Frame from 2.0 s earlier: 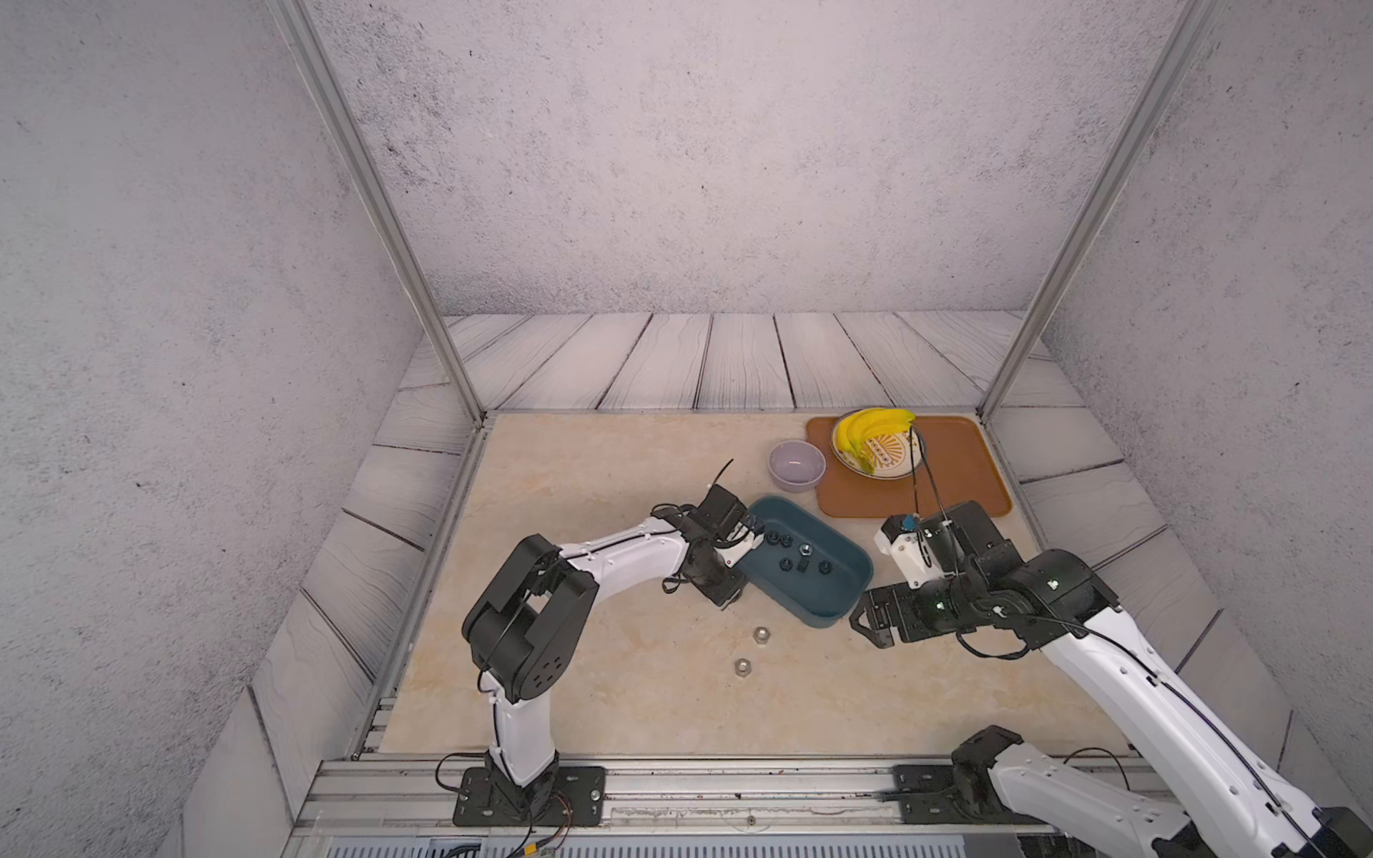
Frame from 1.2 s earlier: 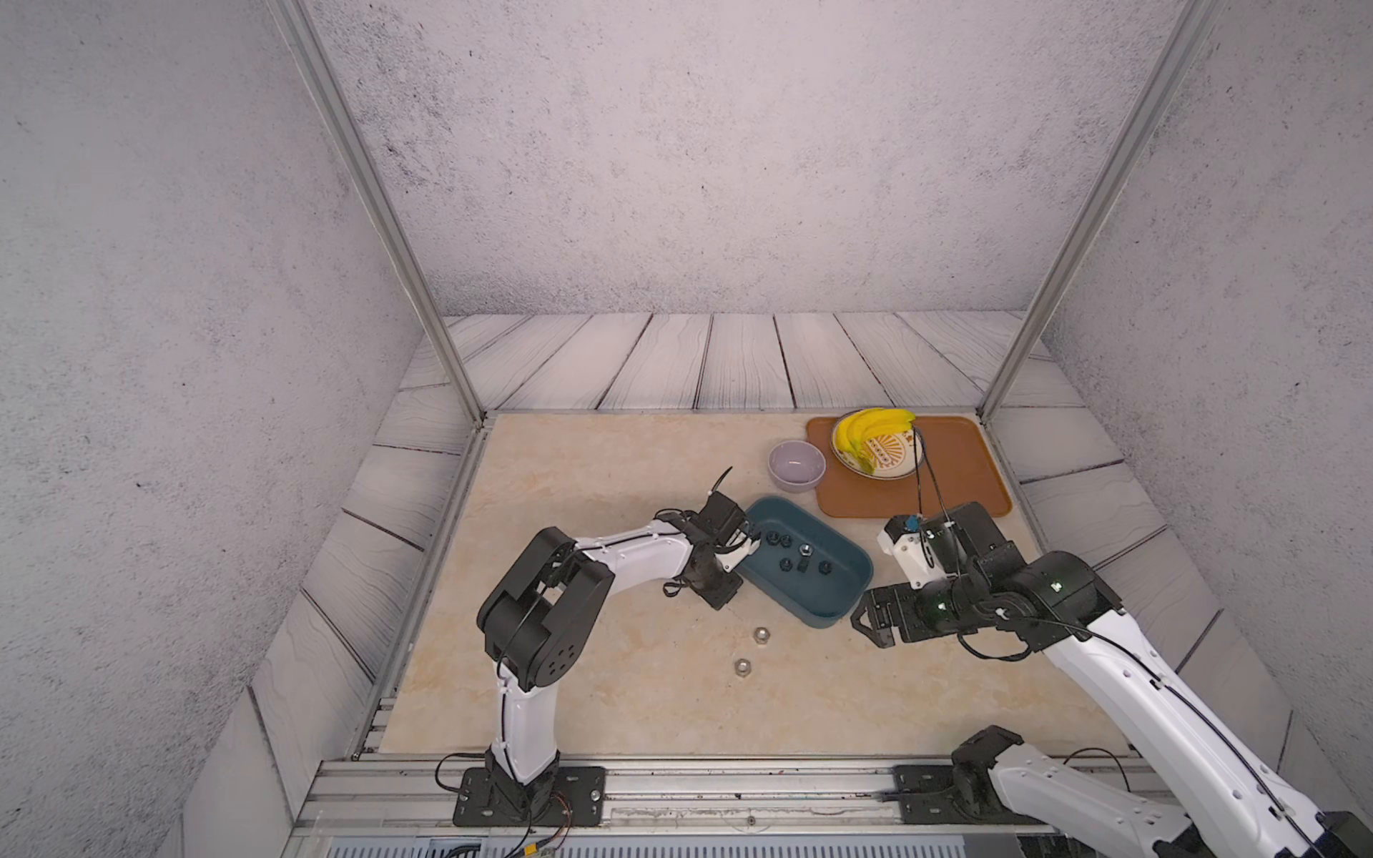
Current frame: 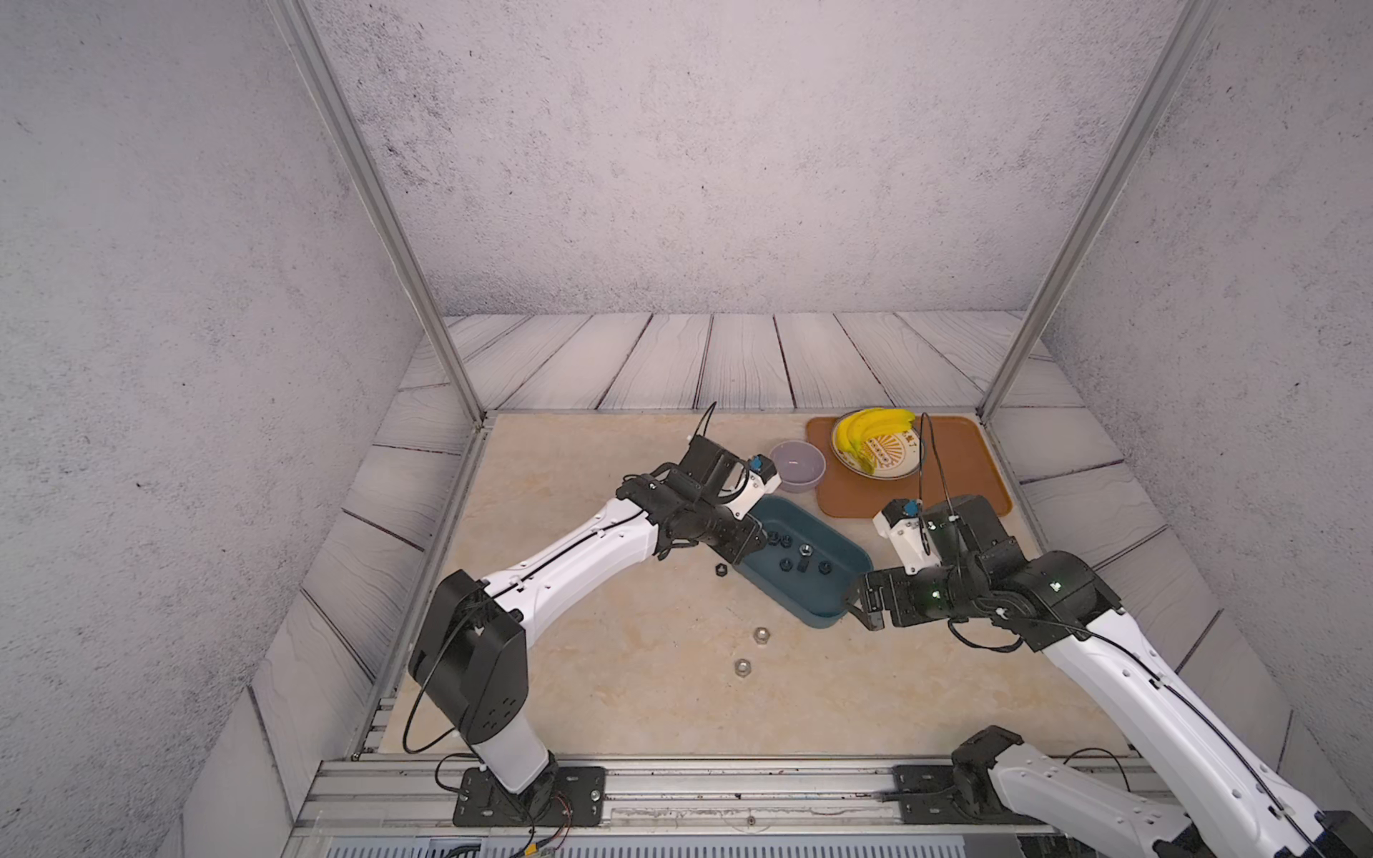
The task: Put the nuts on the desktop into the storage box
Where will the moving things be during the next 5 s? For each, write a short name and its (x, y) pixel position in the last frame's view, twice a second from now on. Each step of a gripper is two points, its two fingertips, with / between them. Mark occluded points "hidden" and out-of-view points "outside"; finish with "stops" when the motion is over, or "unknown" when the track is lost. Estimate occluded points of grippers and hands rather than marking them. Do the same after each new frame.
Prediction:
robot's left gripper: (758, 539)/(764, 544) (785, 548)/(790, 551) (814, 564)/(819, 566) (804, 553)/(810, 555) (798, 562)/(804, 564) (816, 568)/(822, 570) (821, 576)/(826, 578) (817, 576)/(832, 581) (816, 552)/(839, 561) (781, 526)/(810, 541) (722, 548)/(757, 567)

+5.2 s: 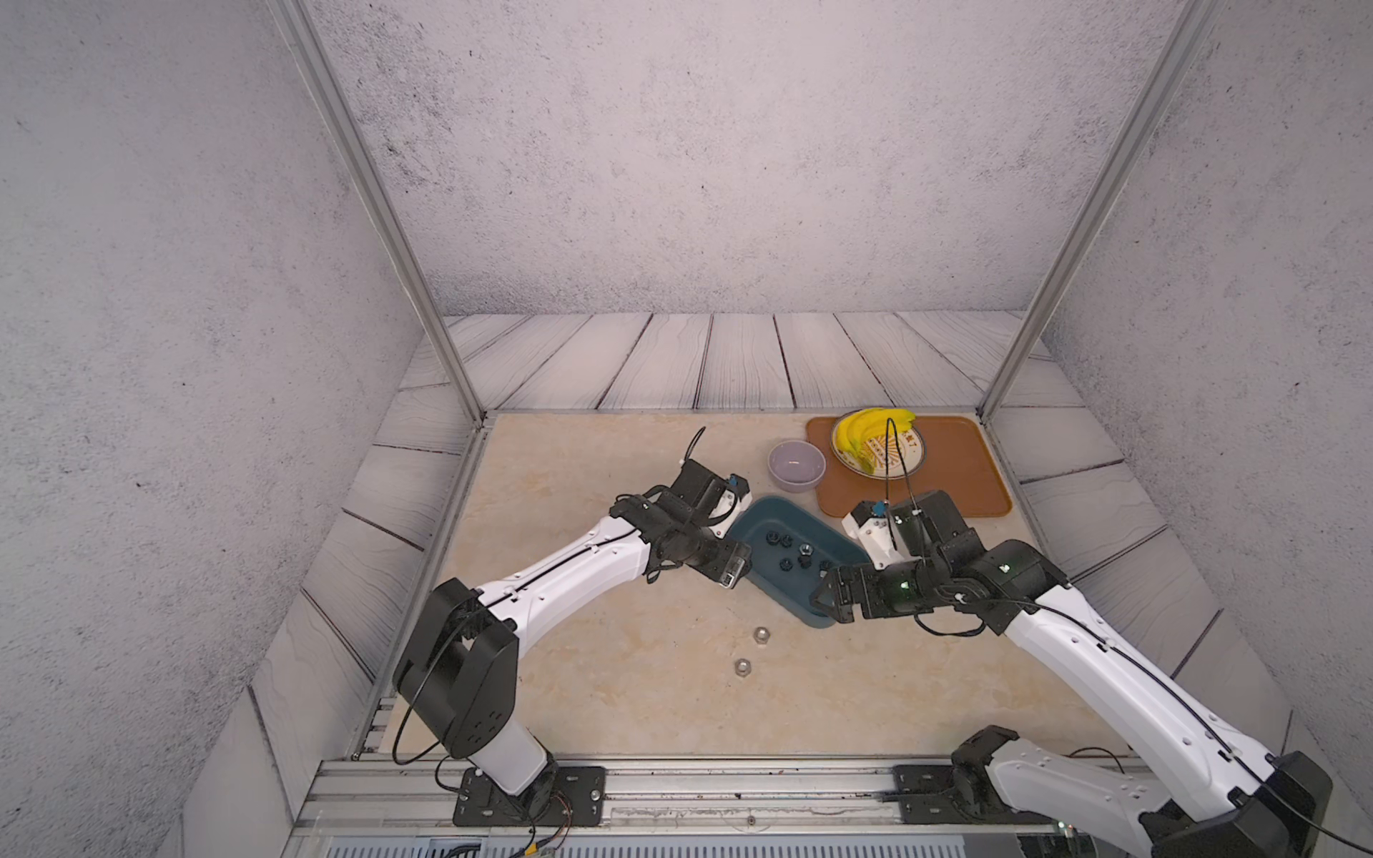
large silver nut: (762, 635) (762, 635) (762, 635) hidden hidden hidden hidden hidden hidden hidden (807, 594)
robot's left gripper: (714, 549)/(749, 569) (685, 570)/(731, 587) (641, 596)/(696, 595) (605, 605)/(663, 597) (603, 607)/(660, 598) (605, 610)/(662, 600) (621, 608)/(677, 603) (621, 608)/(677, 603) (622, 609)/(678, 605) (628, 614)/(683, 611) (660, 633)/(712, 637)
robot's right gripper: (810, 601)/(857, 597) (777, 631)/(827, 623) (758, 645)/(805, 635) (752, 652)/(789, 635) (749, 647)/(772, 633) (754, 642)/(765, 634) (753, 601)/(766, 593) (803, 567)/(817, 562) (800, 590)/(813, 585) (796, 600)/(817, 591) (799, 565)/(824, 555)

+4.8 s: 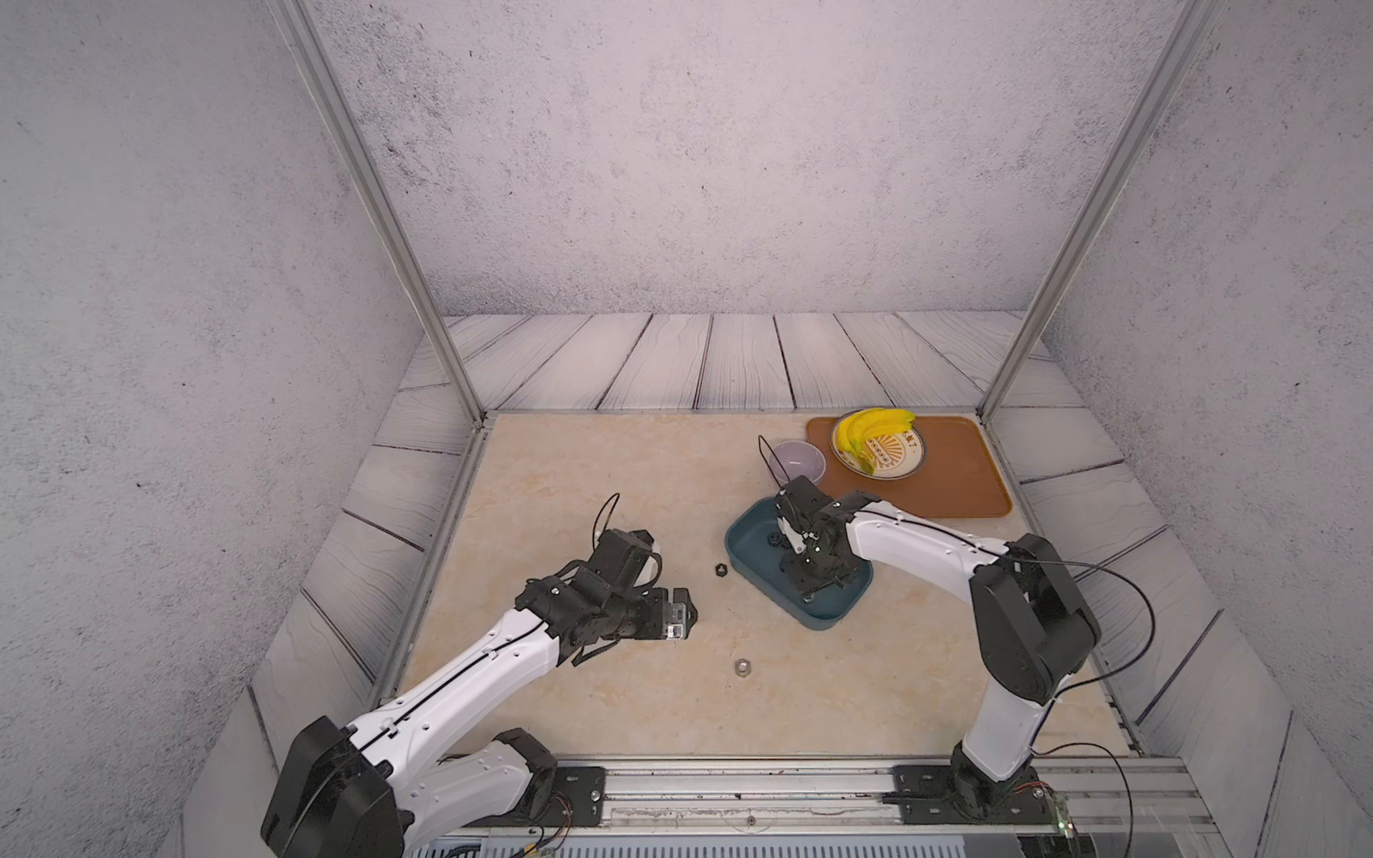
robot's left gripper: (644, 618)/(695, 617) (683, 642)/(734, 658) (715, 638)/(761, 674) (728, 638)/(762, 687) (736, 649)/(760, 689) (734, 660)/(749, 681) (736, 663)/(747, 678) (742, 631)/(754, 644) (757, 548)/(771, 559) (756, 529)/(770, 539) (753, 533)/(766, 543)
robot's right gripper: (796, 586)/(819, 576) (809, 557)/(838, 546) (825, 620)/(879, 605) (828, 684)/(875, 680) (819, 681)/(867, 685) (818, 681)/(867, 685) (817, 679)/(866, 683) (820, 652)/(870, 657) (827, 623)/(878, 630) (824, 604)/(875, 608) (825, 588)/(875, 585)

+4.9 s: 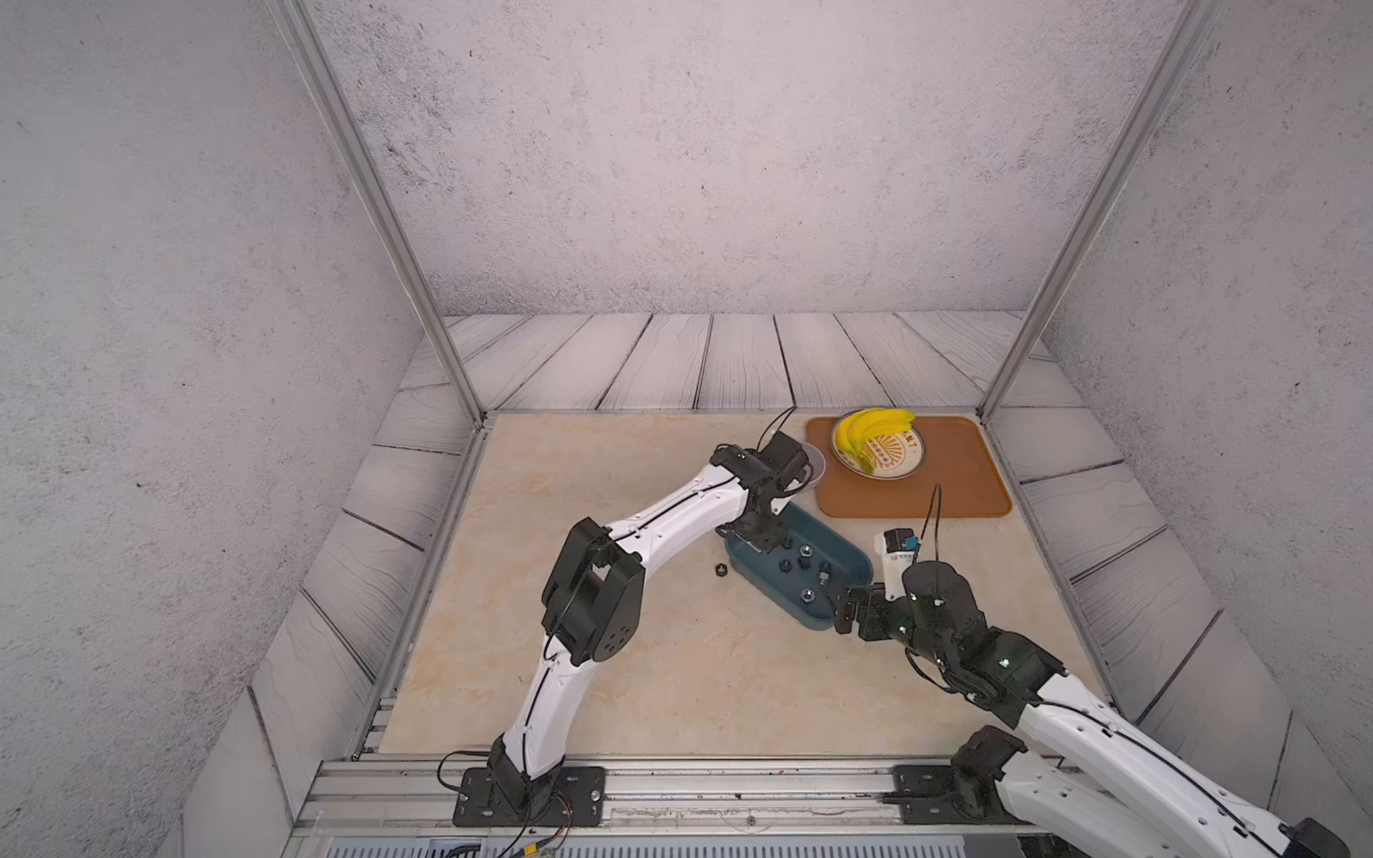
robot's left gripper: (753, 532)/(765, 542) (752, 541)/(764, 550) (753, 531)/(766, 542) (751, 532)/(769, 546) (753, 498)/(775, 512) (731, 512)/(764, 531) (698, 554)/(743, 585) (691, 568)/(730, 600) (706, 564)/(739, 591) (716, 558)/(734, 574) (716, 564)/(726, 573)
robot's right gripper: (824, 590)/(875, 587) (826, 581)/(877, 575) (830, 582)/(881, 576) (832, 586)/(883, 580) (830, 590)/(881, 583) (829, 590)/(878, 577) (822, 607)/(865, 581) (811, 636)/(847, 603) stops

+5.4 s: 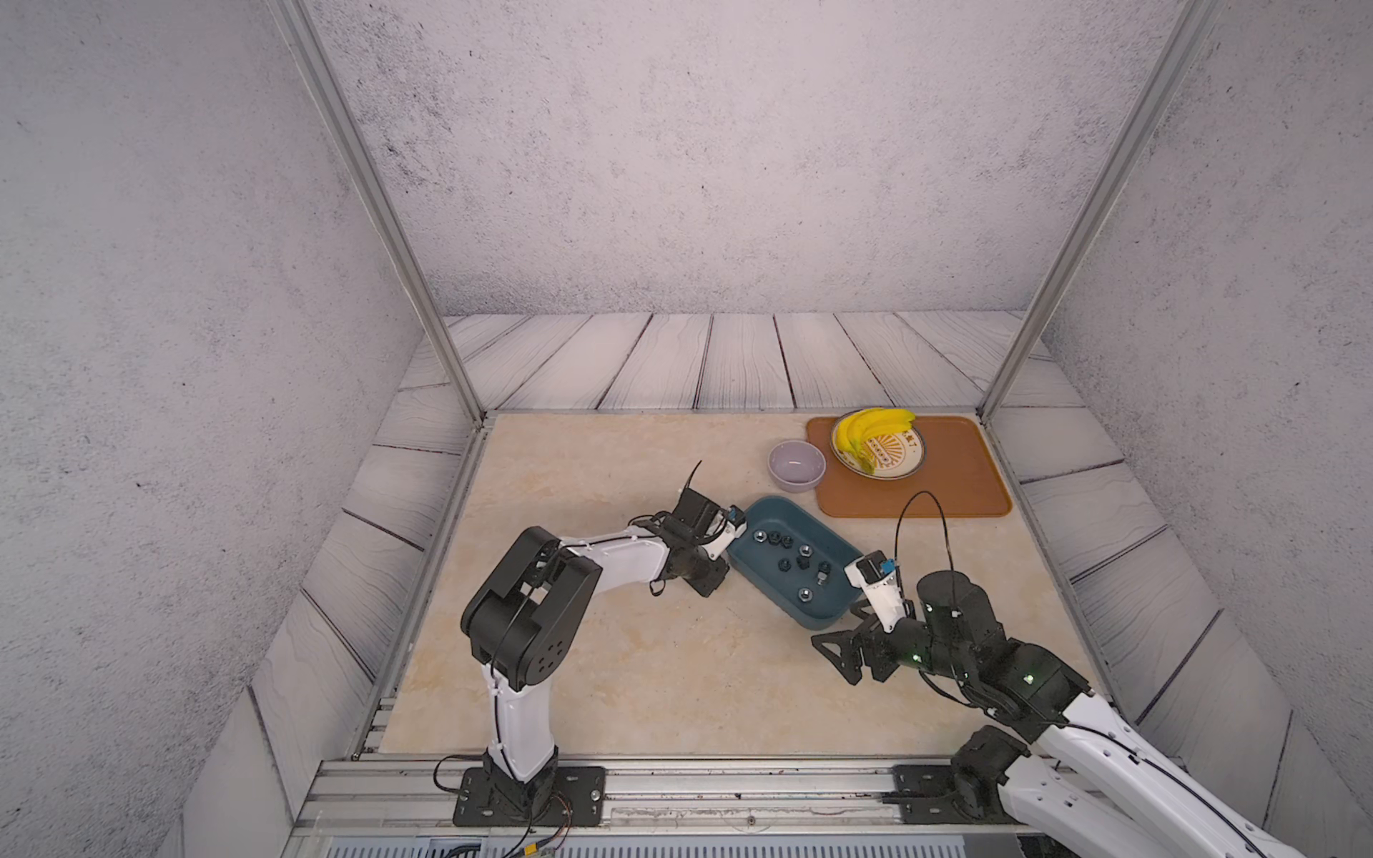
robot's left gripper: (714, 569)/(722, 576) (707, 549)/(717, 557) (747, 532)/(757, 540) (790, 541)/(798, 551) (793, 548)/(800, 557) (796, 557)/(803, 566) (818, 560)/(825, 569) (817, 563)/(823, 572) (809, 556)/(822, 573) (806, 551)/(823, 573) (777, 496)/(809, 527)
robot's right gripper: (812, 641)/(850, 610) (803, 624)/(842, 601) (809, 598)/(856, 589) (845, 599)/(902, 601) (850, 601)/(908, 603) (848, 604)/(907, 605) (850, 604)/(909, 605) (850, 603)/(908, 605) (848, 603)/(906, 604) (846, 605)/(904, 606) (863, 573)/(923, 572)

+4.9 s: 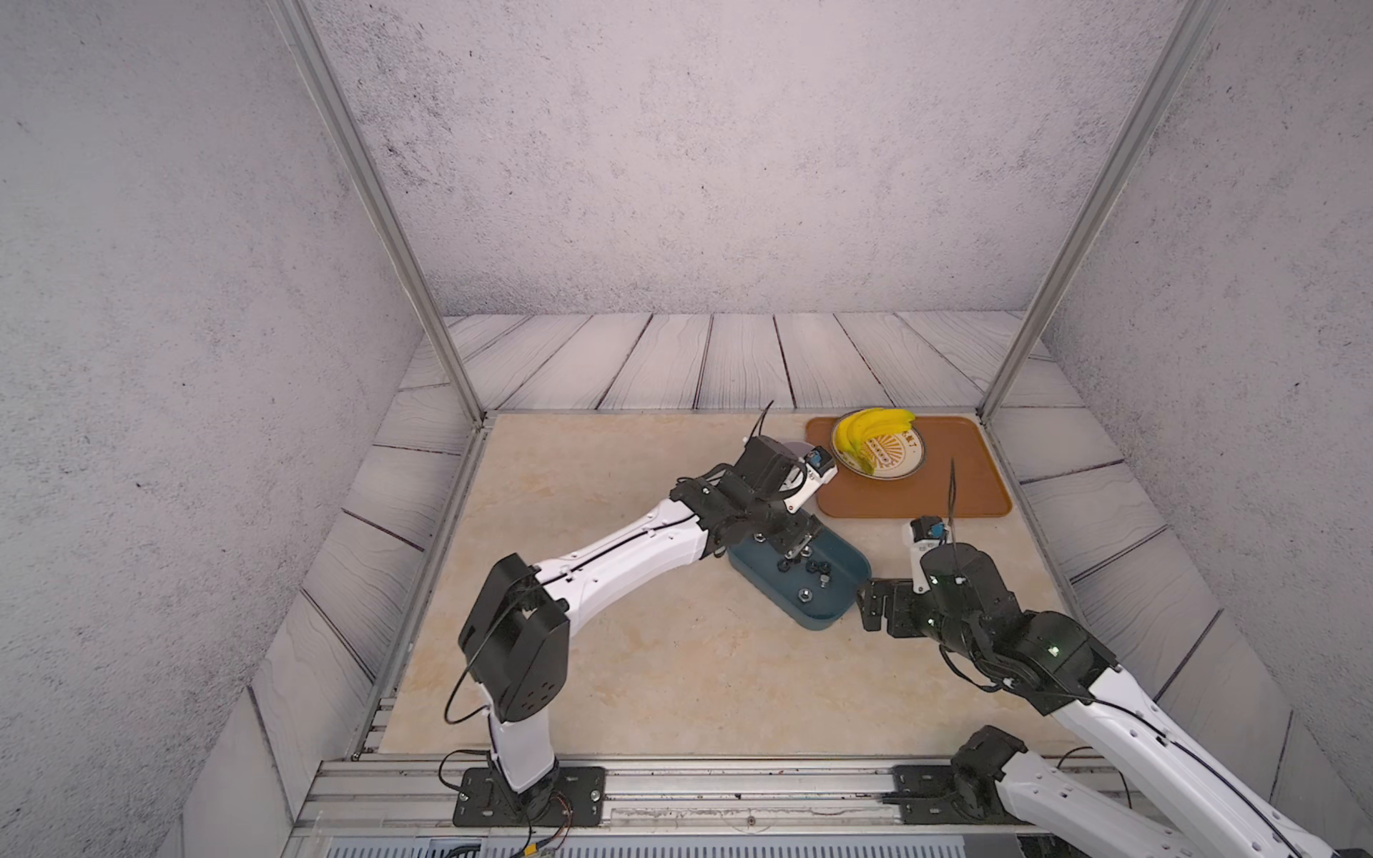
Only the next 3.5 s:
robot's left gripper: (793, 502)/(820, 531) (667, 489)/(719, 519) (587, 509)/(641, 528) (537, 535)/(590, 546) (534, 529)/(586, 533) stops
robot's right gripper: (855, 588)/(914, 588) (875, 561)/(938, 552) (895, 559)/(956, 556) (908, 532)/(966, 537) (896, 508)/(950, 511) stops

